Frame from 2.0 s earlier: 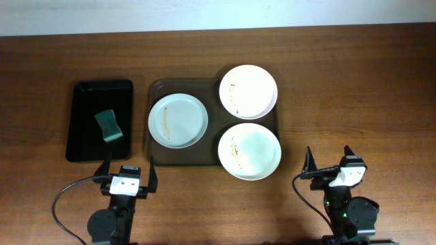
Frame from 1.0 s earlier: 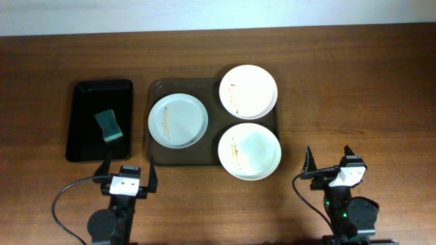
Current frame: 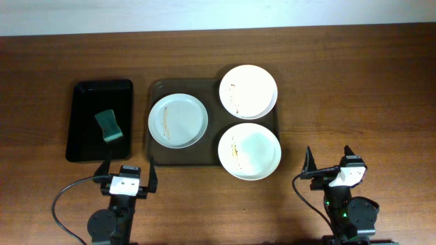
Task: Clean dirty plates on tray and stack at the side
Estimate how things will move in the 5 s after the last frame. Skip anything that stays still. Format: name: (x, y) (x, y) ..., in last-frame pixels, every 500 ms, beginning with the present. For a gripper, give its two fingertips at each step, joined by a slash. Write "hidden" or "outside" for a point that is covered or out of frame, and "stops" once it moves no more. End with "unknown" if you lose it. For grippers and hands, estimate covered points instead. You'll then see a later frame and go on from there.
robot's left gripper: (112, 153)/(150, 157) (112, 153)/(150, 157) (110, 151)/(149, 155) (104, 140)/(146, 145) (95, 93)/(137, 97) (119, 100)/(153, 100) (85, 109)/(118, 97) (79, 111)/(113, 98) stops
robot's right gripper: (309, 148)/(344, 147) (309, 148)/(344, 147) (309, 147)/(345, 146) (317, 140)/(357, 137) (306, 97)/(344, 92) (226, 76)/(247, 76) (197, 93)/(228, 92) (196, 108)/(216, 107) (199, 112)/(214, 111) (202, 117)/(211, 116) (204, 116)/(208, 116)

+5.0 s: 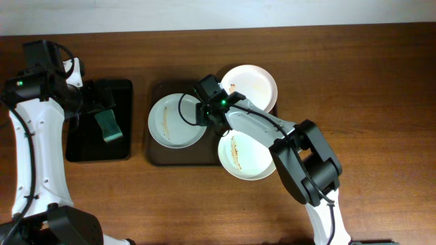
green sponge: (108, 126) (108, 126) (108, 126) (109, 127) (115, 121) (128, 106) (160, 100) (172, 129) (167, 126) (173, 116) (171, 111)
robot's left gripper: (78, 111)/(113, 99) (82, 120)/(115, 108) (95, 127)/(116, 117) (106, 131)/(118, 125) (111, 127)/(111, 127) (120, 106)/(120, 106) (167, 108)/(167, 108) (172, 131)/(172, 131) (164, 119)/(164, 119) (178, 114)/(178, 114) (167, 120)/(167, 120)

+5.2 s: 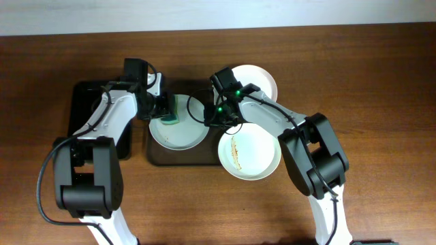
green sponge: (169, 110) (164, 112) (166, 119) (175, 124) (179, 117) (171, 113) (172, 127) (167, 138) (175, 113) (166, 103) (154, 86)
pale blue plate: (179, 122) (179, 127) (179, 128) (179, 127) (179, 126) (179, 126) (178, 128) (180, 129) (180, 125) (196, 117) (216, 100)
robot's left gripper: (170, 111)/(170, 111) (165, 101)/(165, 101) (183, 119)/(183, 119) (167, 136)/(167, 136) (175, 113)/(175, 113) (171, 114)/(171, 114) (174, 128)/(174, 128) (170, 140)/(170, 140) (168, 125)/(168, 125) (169, 89)/(169, 89) (153, 87)/(153, 87)
robot's right gripper: (207, 124)/(207, 124) (207, 124)/(207, 124) (207, 124)/(207, 124) (207, 124)/(207, 124) (207, 124)/(207, 124) (207, 124)/(207, 124) (206, 124)/(207, 125) (206, 125)/(207, 125) (205, 125)/(206, 125) (228, 114)/(228, 114) (248, 103)/(248, 103)

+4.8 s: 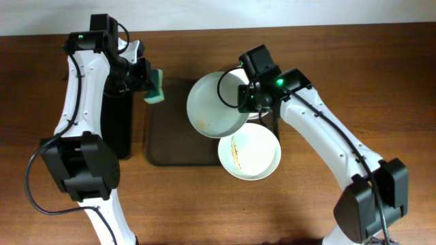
pale blue plate: (218, 105) (212, 92) (212, 83) (207, 84) (206, 95) (212, 106) (238, 92) (300, 92) (365, 109) (353, 117) (337, 113)
robot's right gripper: (249, 102)/(249, 102) (242, 93)/(242, 93) (233, 87)/(233, 87) (229, 89)/(229, 89) (231, 94)/(231, 94) (240, 100)/(240, 100) (251, 91)/(251, 91) (347, 95)/(347, 95) (392, 134)/(392, 134) (366, 138)/(366, 138) (346, 129)/(351, 135)

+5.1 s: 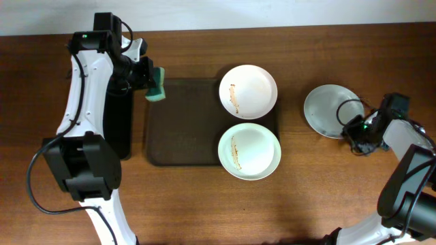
greenish white plate: (249, 151) (249, 151) (249, 151) (248, 151) (236, 150) (215, 150) (205, 148) (196, 145) (191, 139) (190, 129) (191, 131)
robot's right gripper: (342, 134)/(347, 141) (331, 126)/(343, 134) (271, 148)/(287, 151) (271, 151)/(280, 152) (268, 156)/(270, 156) (253, 156)/(253, 156) (220, 143)/(223, 143) (212, 135)/(225, 134) (215, 139)/(216, 139) (220, 126)/(220, 126) (215, 128)/(228, 130)

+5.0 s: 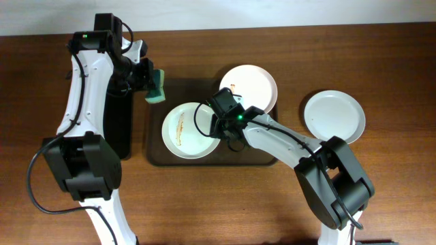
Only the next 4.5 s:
green sponge: (155, 86) (157, 88) (161, 96) (165, 105) (178, 122) (177, 129) (180, 129) (185, 127) (186, 132) (186, 141)
robot's left gripper: (155, 86)/(155, 86) (156, 87)/(156, 87) (156, 88)/(156, 88) (160, 100)/(160, 100) (185, 126)/(185, 126) (179, 131)/(179, 131) (174, 139)/(174, 139) (189, 135)/(189, 135) (181, 133)/(181, 133) (187, 146)/(187, 146)
robot's right gripper: (215, 128)/(228, 130) (216, 132)/(224, 133) (212, 136)/(218, 137) (217, 135)/(217, 135) (219, 133)/(219, 133) (218, 132)/(218, 132) (218, 133)/(218, 133) (221, 132)/(221, 132) (218, 132)/(219, 132) (218, 134)/(218, 134)

